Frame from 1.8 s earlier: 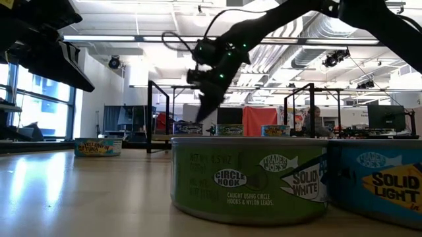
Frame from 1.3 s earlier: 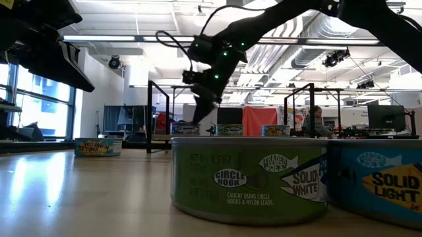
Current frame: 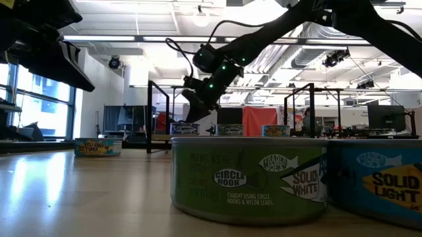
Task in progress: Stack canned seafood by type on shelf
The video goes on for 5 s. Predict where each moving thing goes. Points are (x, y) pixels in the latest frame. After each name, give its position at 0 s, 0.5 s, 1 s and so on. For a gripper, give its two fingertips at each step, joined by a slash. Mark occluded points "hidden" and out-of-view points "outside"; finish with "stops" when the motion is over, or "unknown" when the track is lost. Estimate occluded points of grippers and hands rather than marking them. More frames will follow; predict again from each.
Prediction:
robot's left gripper: (93, 89)/(93, 89) (93, 89)/(93, 89) (90, 87)/(90, 87) (91, 96)/(91, 97) (92, 100)/(92, 100) (92, 100)/(92, 100) (92, 99)/(92, 99) (92, 99)/(92, 99) (92, 100)/(92, 100) (99, 92)/(99, 92) (99, 92)/(99, 92)
robot's right gripper: (186, 126)/(186, 126) (186, 119)/(186, 119) (203, 91)/(203, 91) (232, 108)/(232, 108) (224, 121)/(224, 121) (225, 128)/(225, 128) (223, 111)/(223, 111) (257, 109)/(257, 109) (269, 121)/(269, 121) (264, 125)/(264, 125) (267, 126)/(267, 126)

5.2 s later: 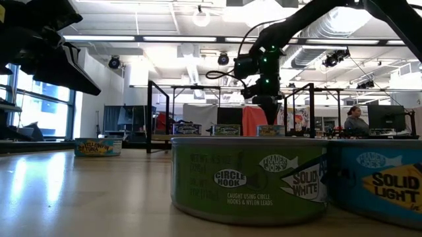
robot's left gripper: (99, 92)/(99, 92) (101, 90)/(101, 90) (102, 89)/(102, 89) (116, 82)/(116, 82) (152, 54)/(152, 54) (161, 37)/(161, 37) (181, 96)/(178, 97) (200, 133)/(198, 137) (201, 145)/(201, 145) (211, 129)/(211, 129) (200, 110)/(200, 110)
robot's right gripper: (271, 128)/(271, 128) (256, 105)/(256, 105) (188, 80)/(188, 80) (198, 67)/(198, 67) (247, 73)/(247, 73) (246, 82)/(245, 85) (228, 64)/(229, 71) (236, 53)/(235, 65) (236, 76)/(236, 84) (230, 82)/(232, 84) (242, 125)/(233, 107)

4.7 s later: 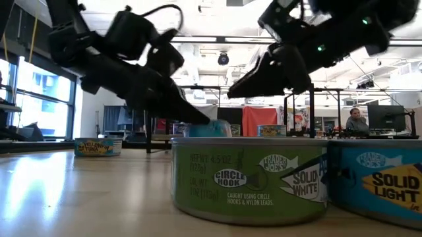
light blue tuna can: (208, 136) (202, 128) (206, 119) (228, 108) (266, 106) (277, 121) (274, 123) (274, 127) (275, 130) stops
robot's left gripper: (209, 120)/(209, 120) (200, 108)/(200, 108) (201, 99)/(201, 99) (197, 82)/(197, 82) (188, 83)/(188, 82) (188, 82)/(188, 82) (188, 82)/(188, 82) (188, 83)/(188, 83) (186, 87)/(186, 87) stops
robot's right gripper: (228, 96)/(229, 92) (227, 128)/(222, 108) (217, 130)/(215, 118) (245, 91)/(245, 85) (274, 109)/(275, 103) (283, 124)/(285, 116) (281, 130)/(284, 120) (278, 131)/(283, 122) (279, 128)/(286, 118) (249, 123)/(255, 120) (258, 132)/(260, 131)

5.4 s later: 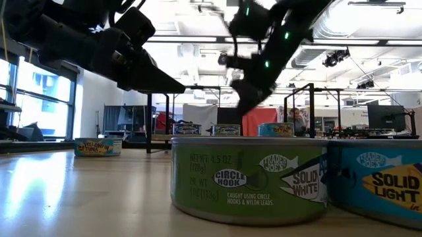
robot's left gripper: (184, 90)/(184, 90) (181, 91)/(181, 91) (185, 89)/(185, 89) (185, 89)/(185, 89) (185, 88)/(185, 88) (185, 88)/(185, 88) (185, 88)/(185, 88) (186, 83)/(186, 83) (211, 70)/(211, 69) (253, 116)/(248, 120) (256, 135)/(249, 142)
robot's right gripper: (235, 119)/(238, 117) (318, 122)/(315, 120) outside outside outside outside (381, 155)/(381, 154) (234, 118)/(234, 118) (292, 85)/(292, 85) (329, 147)/(329, 147) (285, 140)/(285, 140)

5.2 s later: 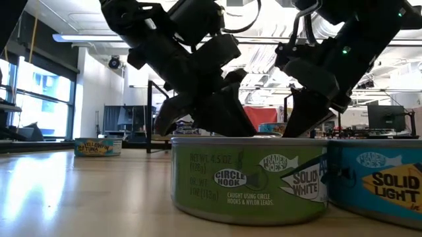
green tuna can: (263, 146) hidden hidden hidden (246, 125) (245, 126) (242, 126) (234, 112) (228, 114) (226, 125) (227, 130)
robot's left gripper: (251, 137)/(247, 142) (244, 135)/(236, 143) (240, 146)/(240, 147) (245, 121)/(245, 121) (247, 100)/(247, 100) (246, 101)/(246, 101) (246, 100)/(246, 100) (185, 94)/(185, 94) (127, 98)/(127, 98) (125, 88)/(125, 88) (138, 68)/(138, 68)
robot's right gripper: (285, 140)/(285, 140) (283, 139)/(283, 139) (288, 90)/(288, 90) (288, 105)/(282, 99) (260, 119)/(255, 98) (257, 119)/(252, 100) (248, 125)/(246, 117) (239, 105)/(239, 98) (223, 111)/(224, 106) (224, 134)/(226, 126) (219, 126)/(225, 116)

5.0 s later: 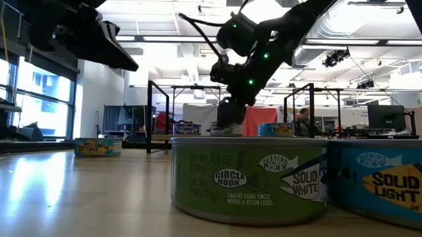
robot's left gripper: (138, 68)/(138, 68) (135, 70)/(135, 70) (134, 72)/(134, 72) (133, 71)/(133, 71) (132, 68)/(132, 68) (133, 67)/(133, 67) (139, 61)/(139, 61) (139, 61)/(139, 61) (140, 59)/(140, 59) (142, 55)/(142, 55) (149, 65)/(149, 65)
robot's right gripper: (219, 126)/(225, 116) (219, 107)/(224, 99) (231, 125)/(232, 124) (226, 111)/(226, 111) (328, 107)/(328, 107) (373, 134)/(373, 134) (316, 138)/(316, 138) (298, 114)/(298, 114) (283, 141)/(283, 141) (227, 109)/(227, 109) (238, 144)/(238, 144)

